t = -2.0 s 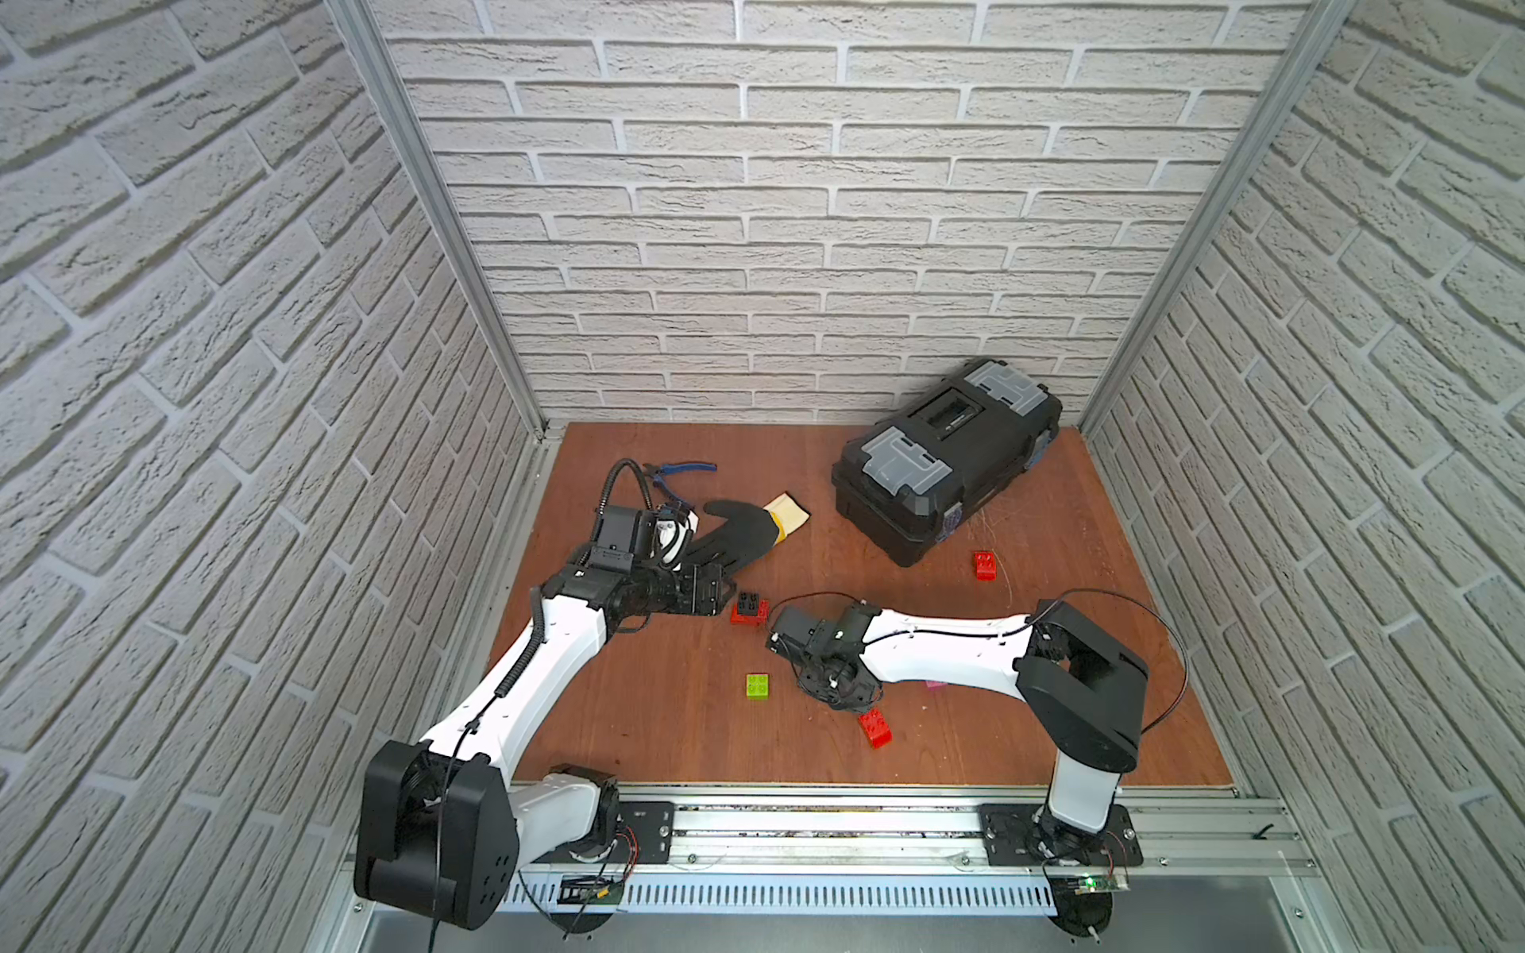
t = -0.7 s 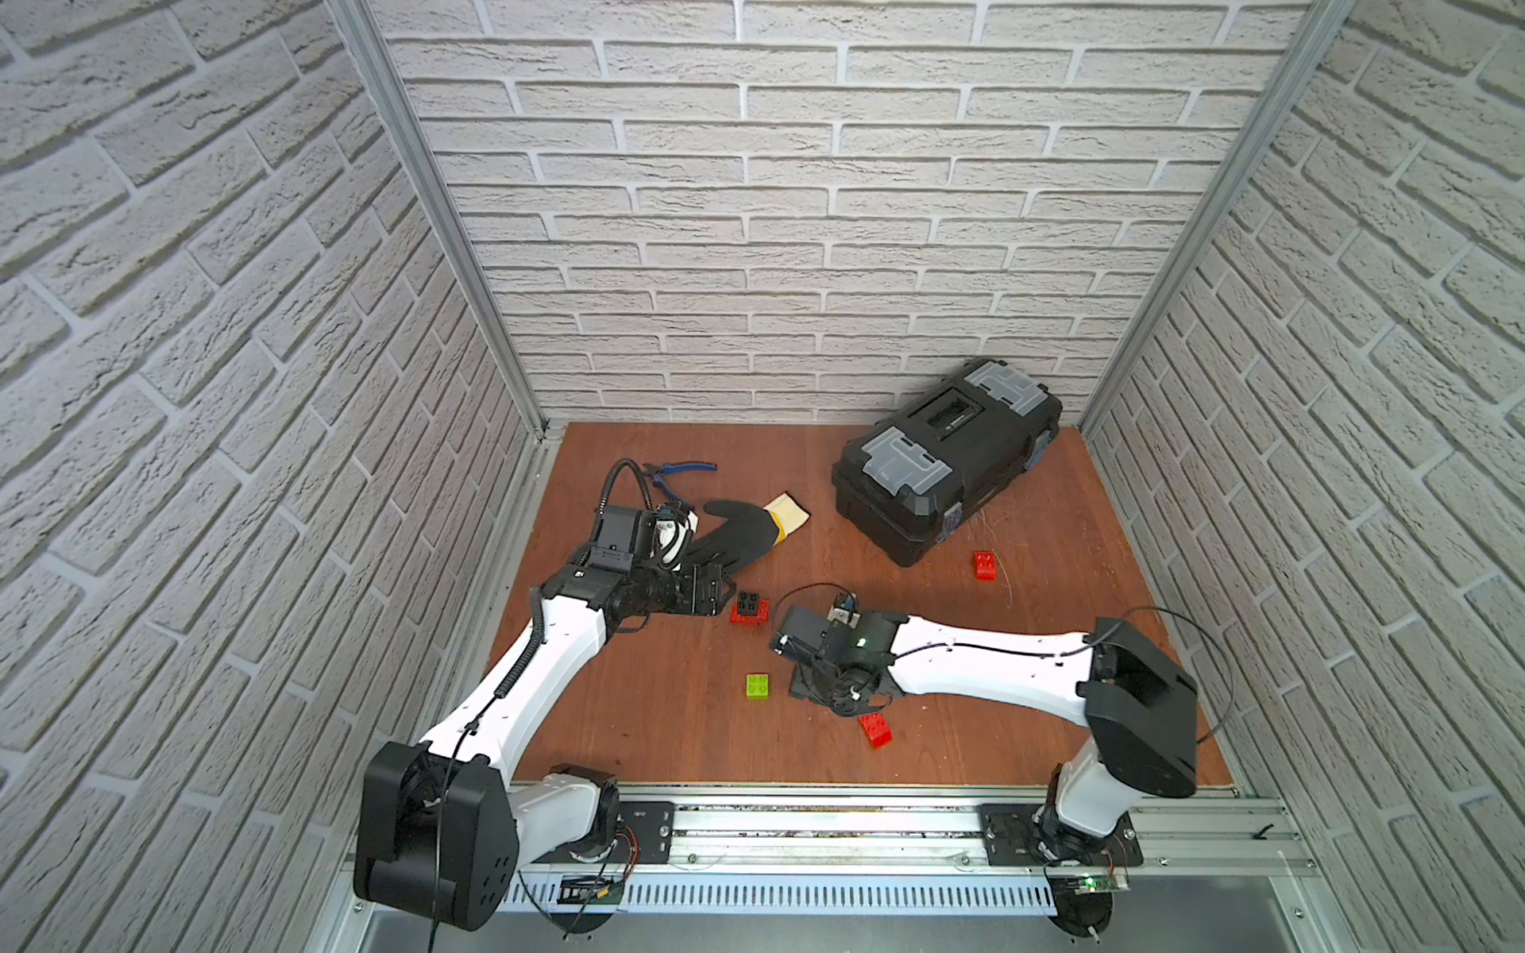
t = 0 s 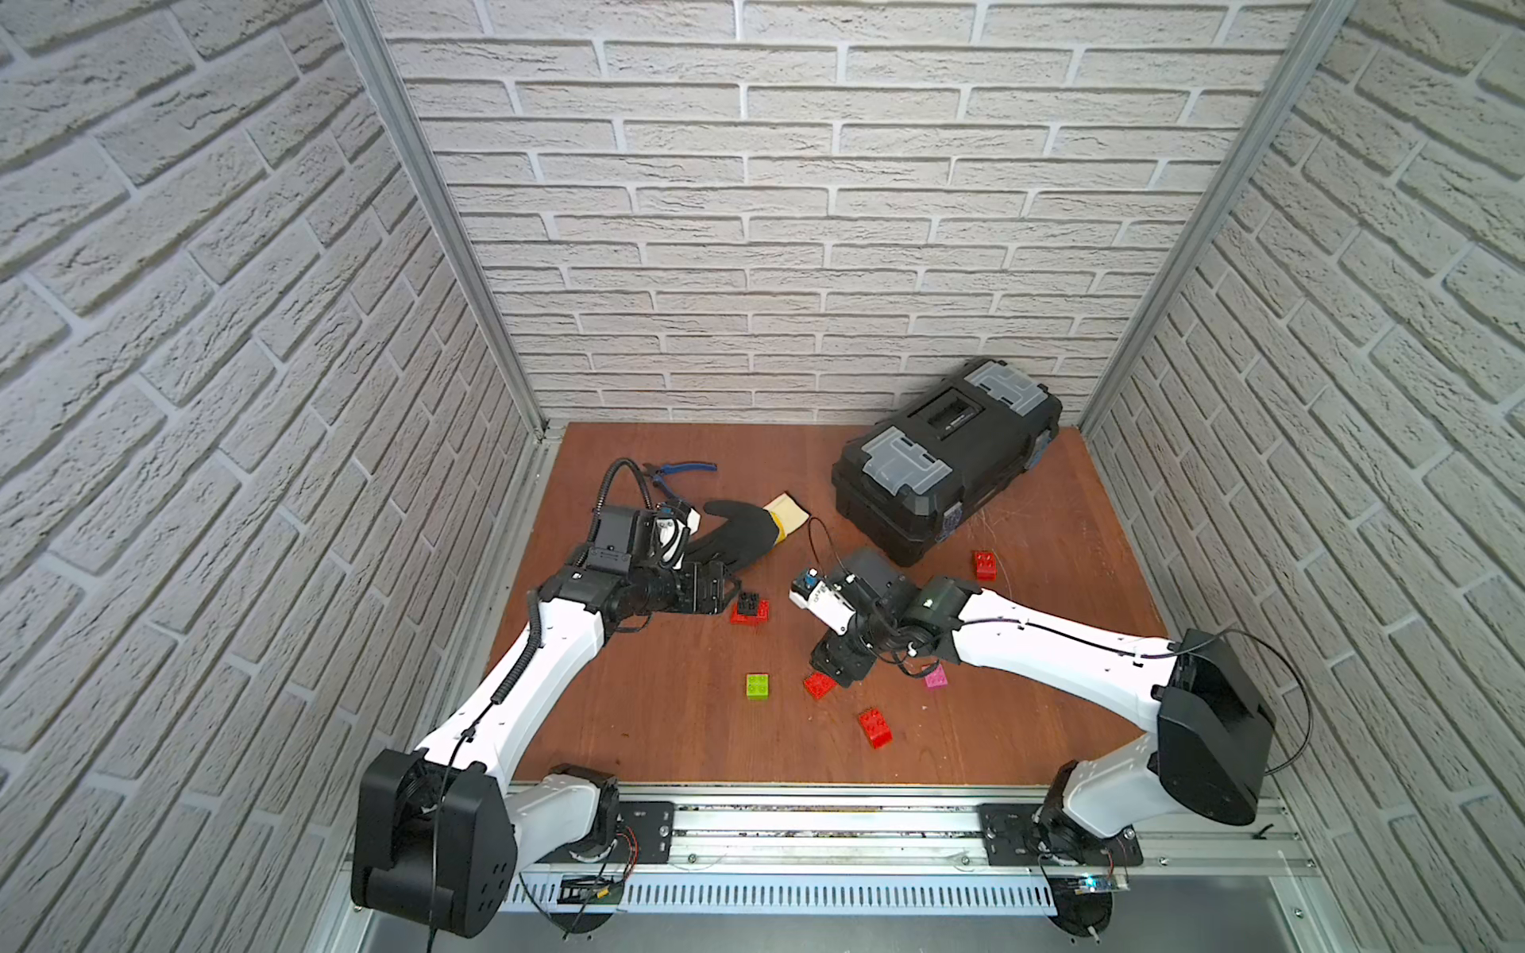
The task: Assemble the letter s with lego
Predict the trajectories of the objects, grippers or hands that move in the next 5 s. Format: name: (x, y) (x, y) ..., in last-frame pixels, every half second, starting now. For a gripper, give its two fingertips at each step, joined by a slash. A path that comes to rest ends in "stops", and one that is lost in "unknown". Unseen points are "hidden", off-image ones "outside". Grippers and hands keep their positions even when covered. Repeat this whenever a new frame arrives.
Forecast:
small red lego brick: (817, 684) (817, 684) (817, 684) (815, 684) (813, 684) (810, 684) (786, 678) (776, 680) stops
robot's right gripper: (815, 661)/(841, 625) (838, 699)/(837, 649) (827, 699)/(819, 655) (823, 698)/(814, 663) (823, 695)/(817, 672) (816, 694)/(811, 674) (792, 690)/(793, 669) (773, 689)/(774, 669) stops

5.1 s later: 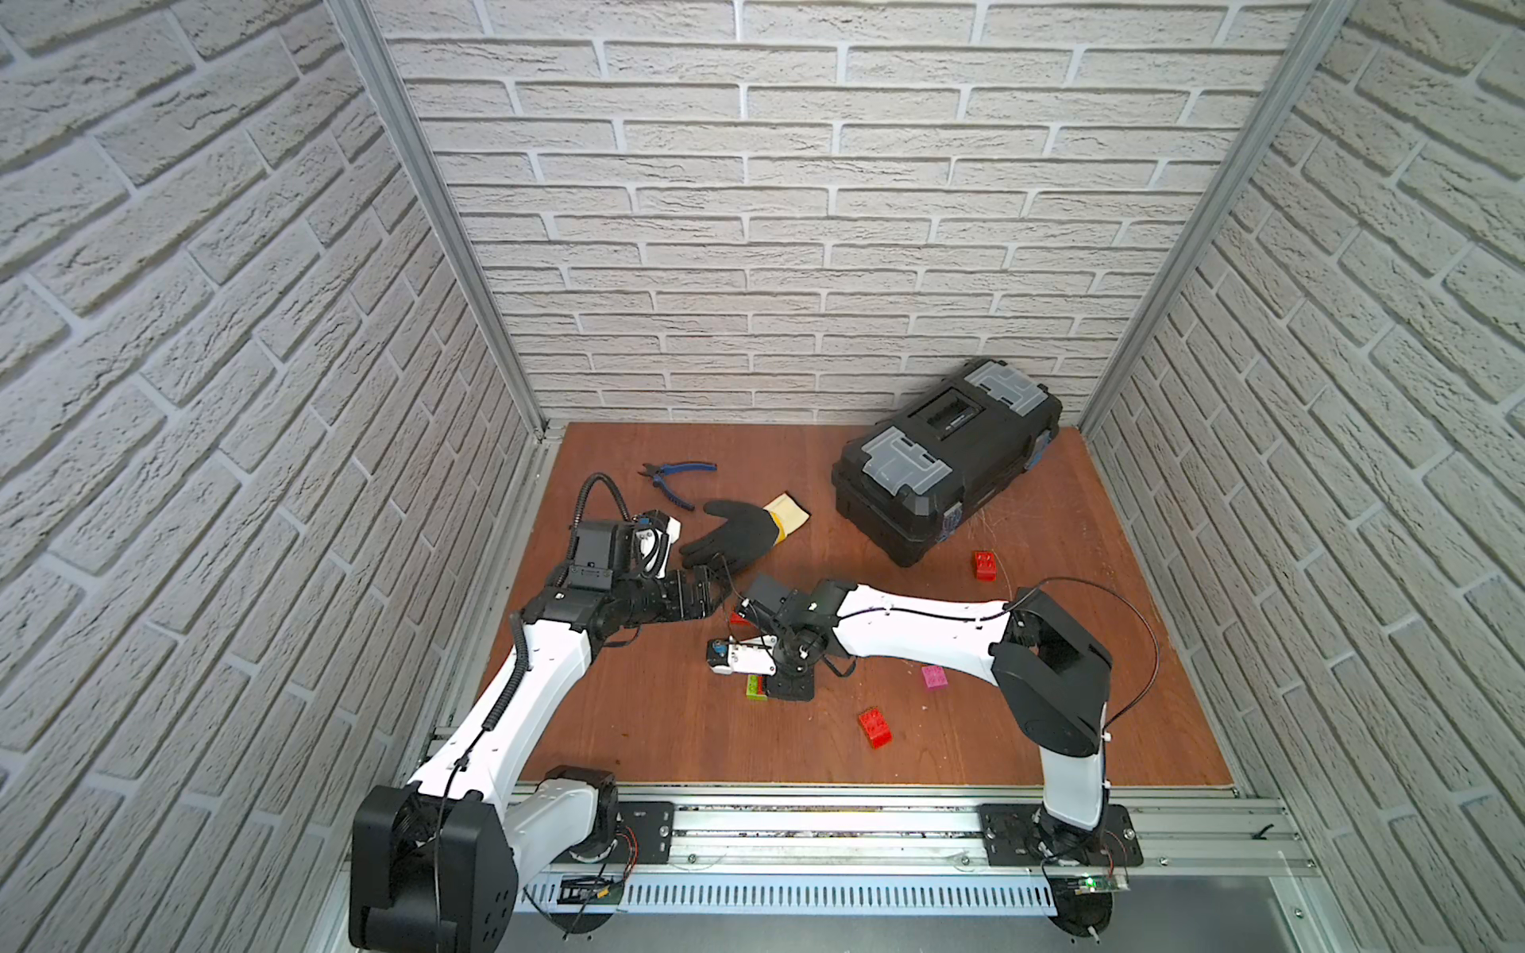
robot's left gripper: (682, 594)/(729, 588) (682, 595)/(729, 589) (682, 596)/(729, 590) (682, 596)/(729, 590) (682, 596)/(728, 590) (684, 589)/(733, 591) (716, 606)/(756, 647) (753, 638)/(769, 694) (769, 656)/(776, 702) (773, 668)/(776, 698) (774, 674)/(776, 695)
robot's right gripper: (773, 693)/(774, 672) (777, 693)/(779, 673) (774, 693)/(775, 673) (774, 693)/(775, 673) (777, 702)/(779, 667) (804, 688)/(809, 643) (831, 678)/(848, 639) (844, 681)/(866, 646) (855, 685)/(880, 654) stops

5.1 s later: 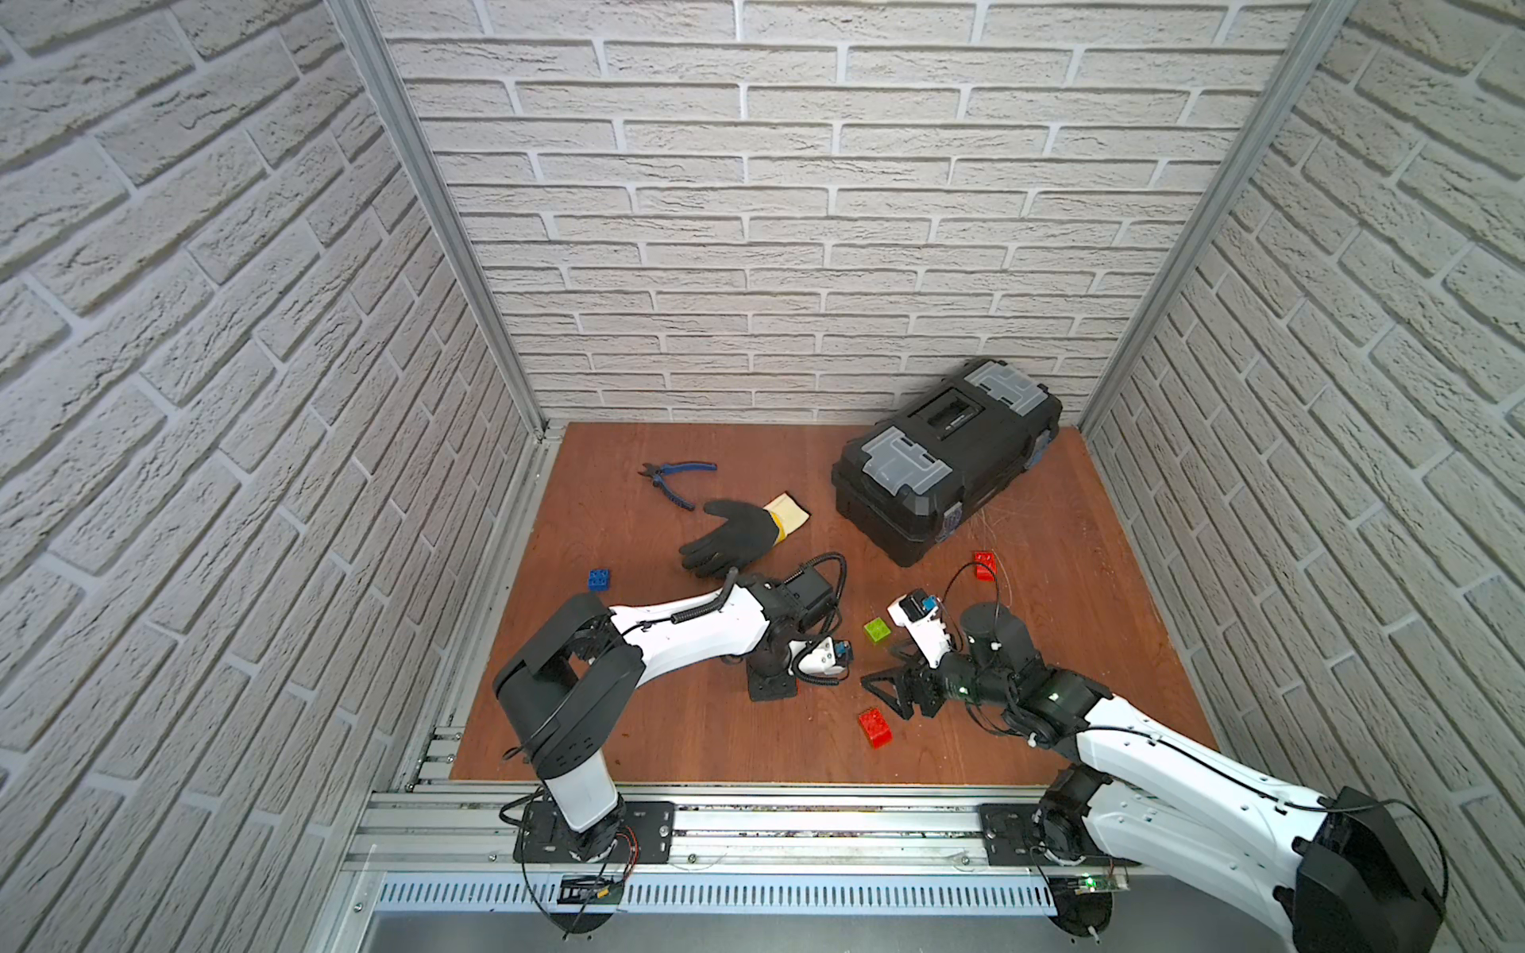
small red lego brick: hidden (779, 627) (771, 615) (758, 595) stops
robot's left gripper: (774, 674)/(776, 695) (768, 640)/(772, 660) (751, 598)/(757, 617) (746, 582)/(751, 601) stops
robot's right gripper: (863, 680)/(890, 652) (852, 661)/(879, 644) (823, 624)/(846, 628) (783, 620)/(805, 632) (758, 613)/(778, 629) (753, 608)/(771, 624) stops

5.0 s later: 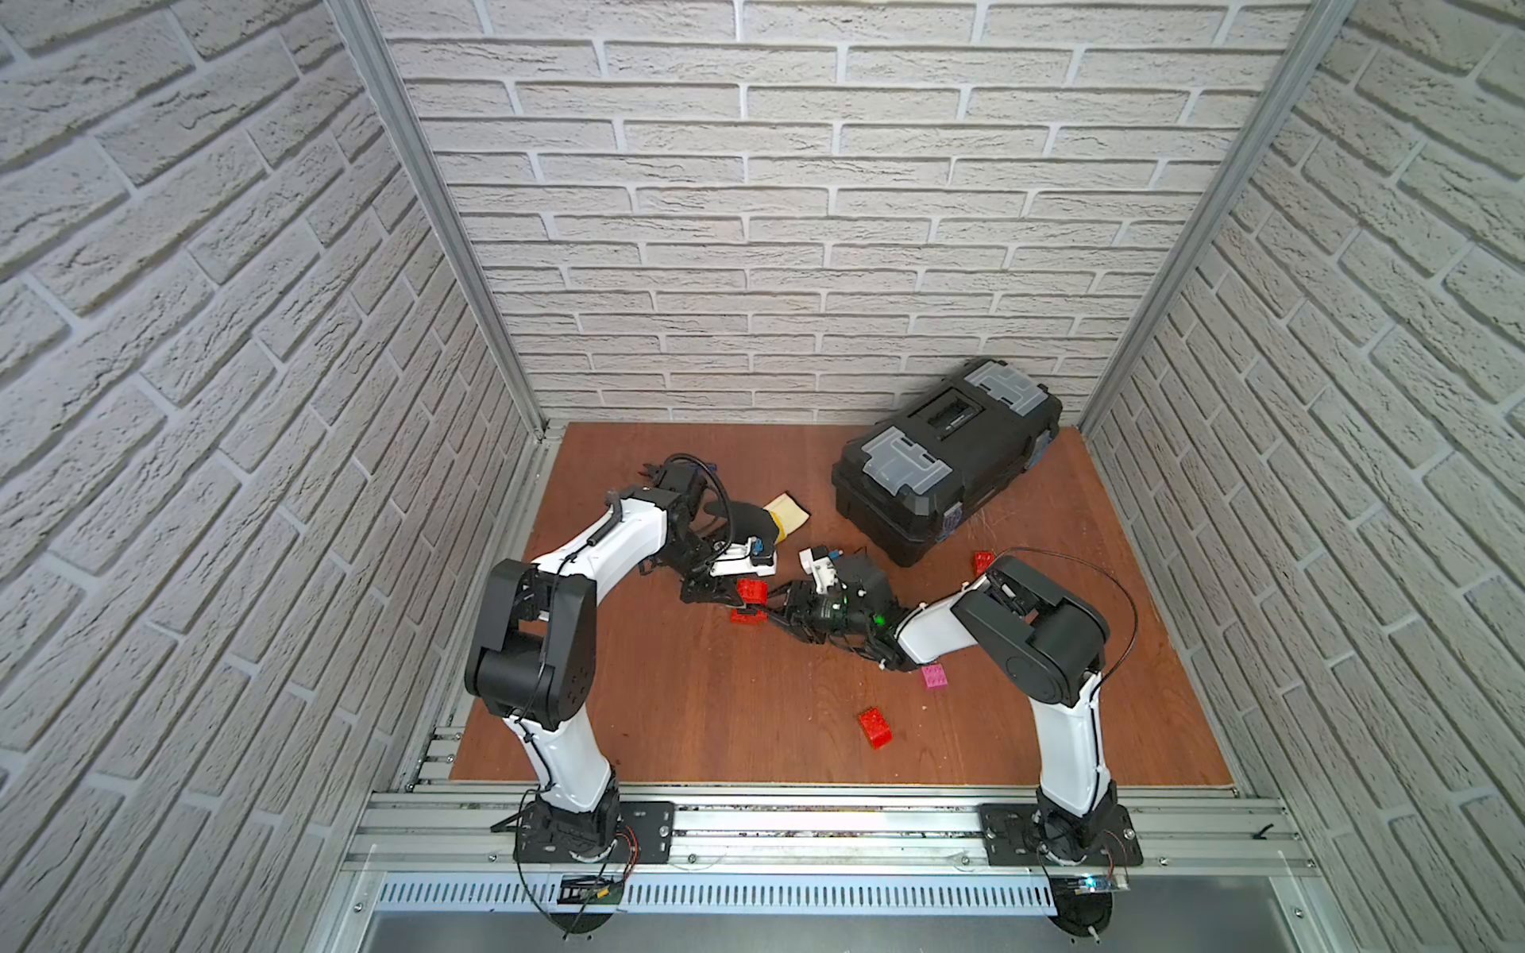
robot's left gripper: (743, 586)/(741, 604) (743, 587)/(741, 605) (744, 587)/(742, 605) (744, 586)/(742, 607) (744, 584)/(742, 610) (745, 583)/(743, 611) (746, 579)/(743, 613) (741, 550)/(744, 596) (730, 529)/(755, 576) (721, 537)/(756, 574) (711, 536)/(750, 570)

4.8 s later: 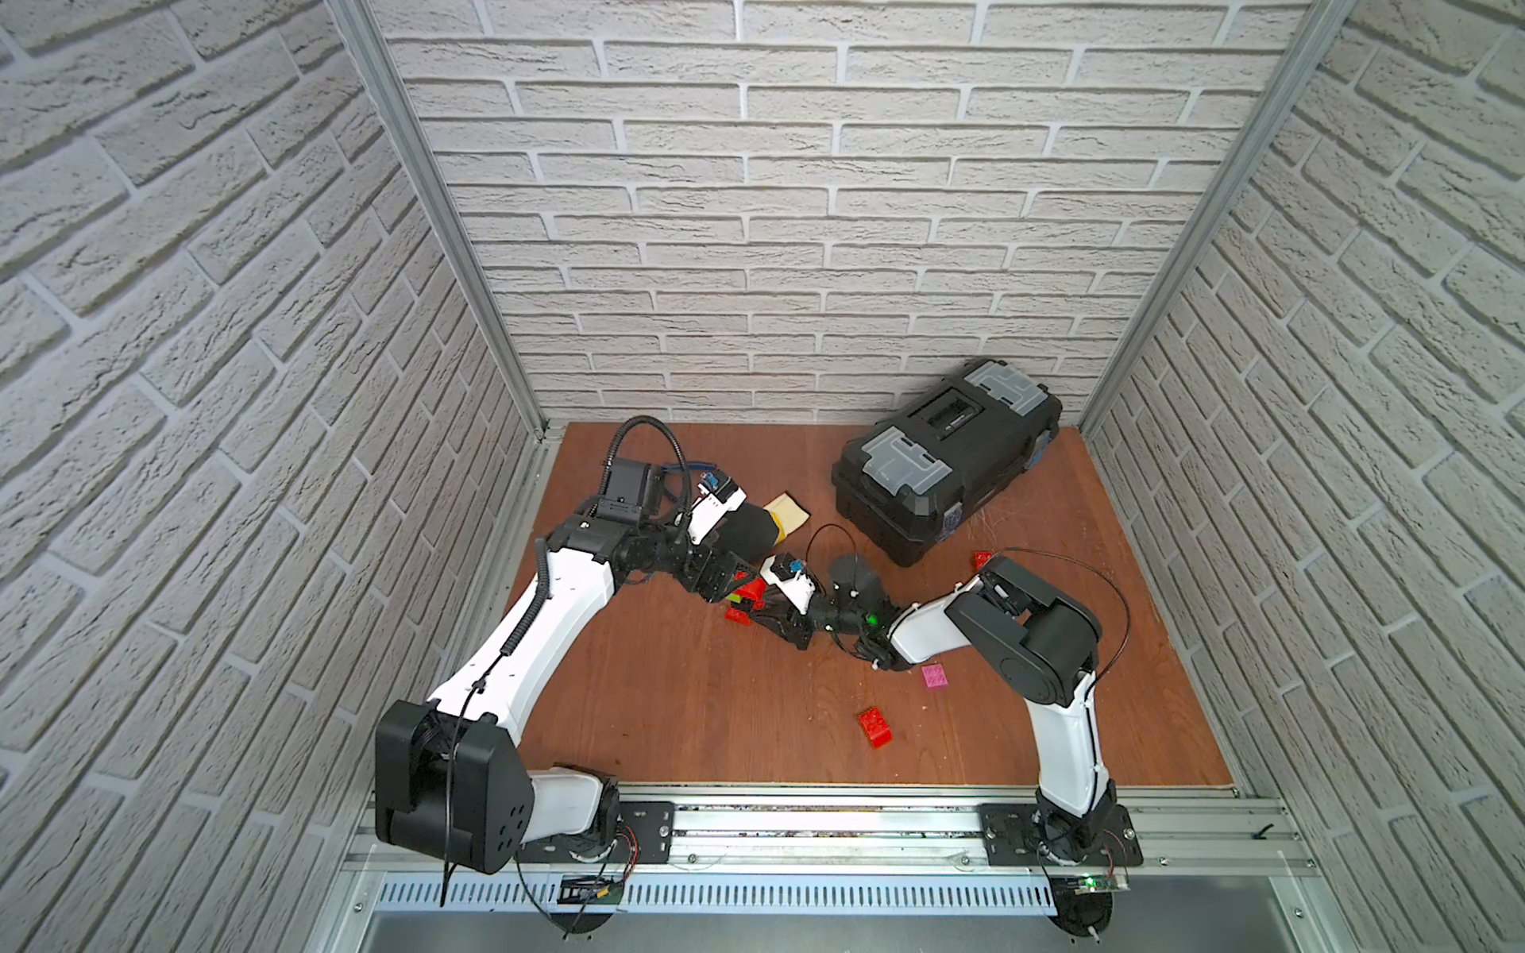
red and black lego piece: (741, 612) (734, 619) (729, 634) stops
robot's left gripper: (718, 538)/(754, 574) (698, 535)/(741, 567) (689, 536)/(734, 568) (681, 532)/(729, 562) (674, 535)/(724, 563) (677, 534)/(726, 562) (675, 533)/(725, 560) (678, 536)/(728, 560) (690, 543)/(738, 567) (703, 543)/(750, 566) (709, 553)/(756, 575)
robot's right gripper: (749, 615)/(756, 600) (745, 617)/(752, 607) (737, 631)/(745, 631) (728, 628)/(735, 633) (726, 629)/(734, 636) (728, 631)/(741, 641) (740, 633)/(758, 641) (775, 624)/(802, 621) (835, 639)/(869, 627) (860, 676)/(894, 661) (862, 723)/(895, 706)

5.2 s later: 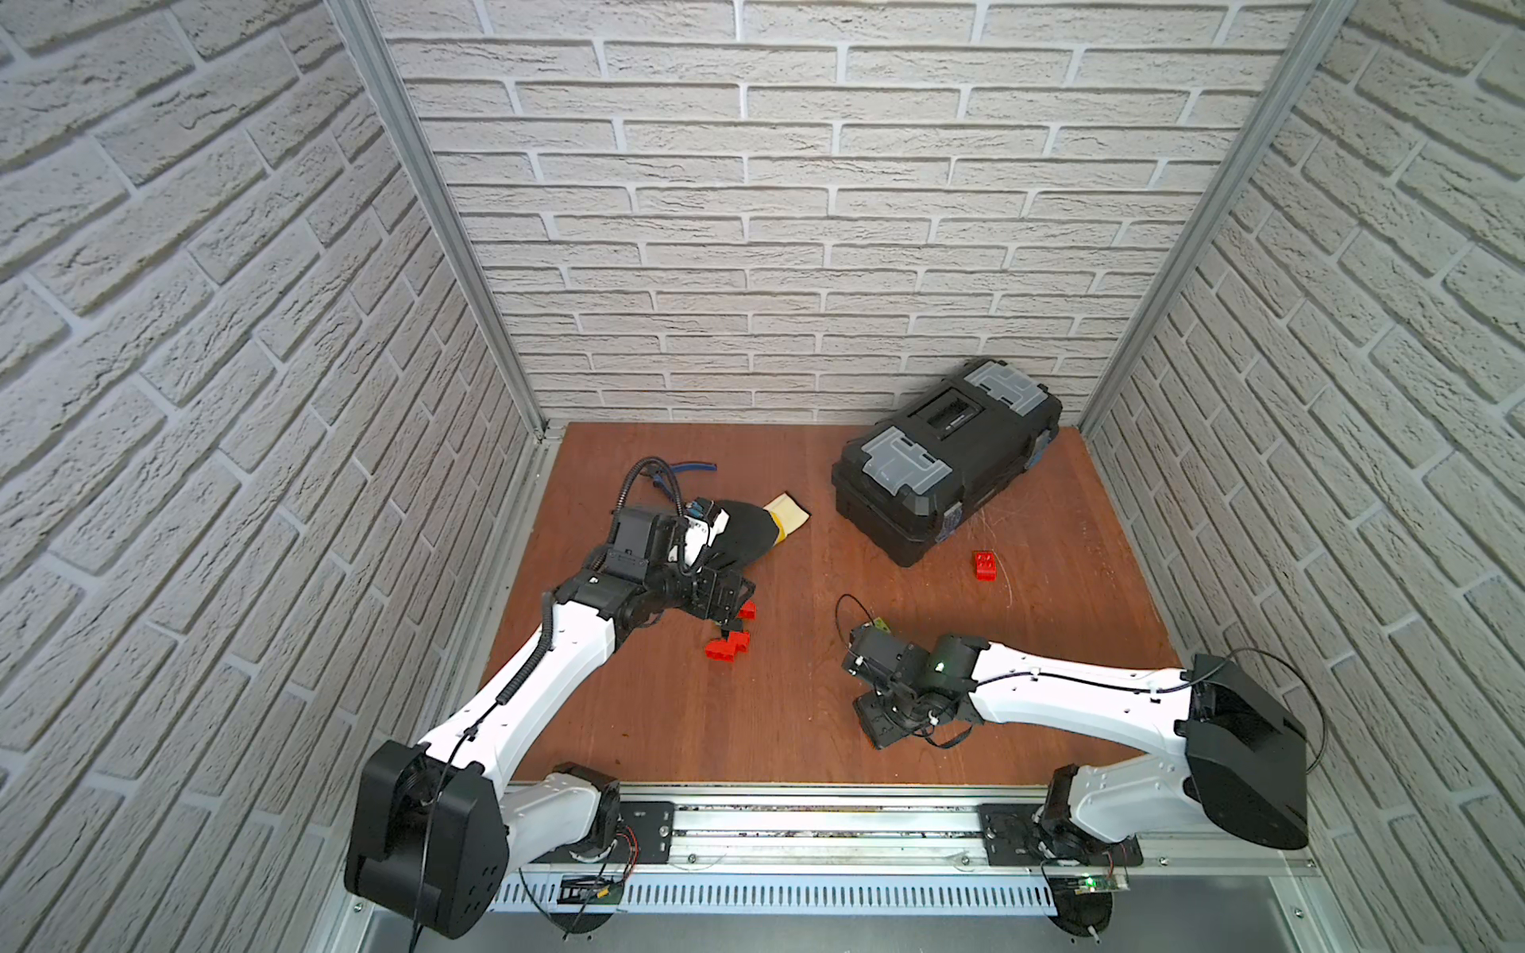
robot's left gripper: (705, 569)/(753, 589) (707, 585)/(755, 600) (705, 591)/(752, 604) (696, 591)/(745, 603) stops
robot's right gripper: (864, 727)/(896, 710) (863, 731)/(888, 718) (857, 715)/(876, 707) (829, 673)/(848, 677) (819, 656)/(837, 665) (806, 653)/(830, 665) (797, 661)/(827, 676) (786, 660)/(815, 675) (777, 646)/(806, 661) (774, 637)/(803, 650) (774, 632)/(805, 644)

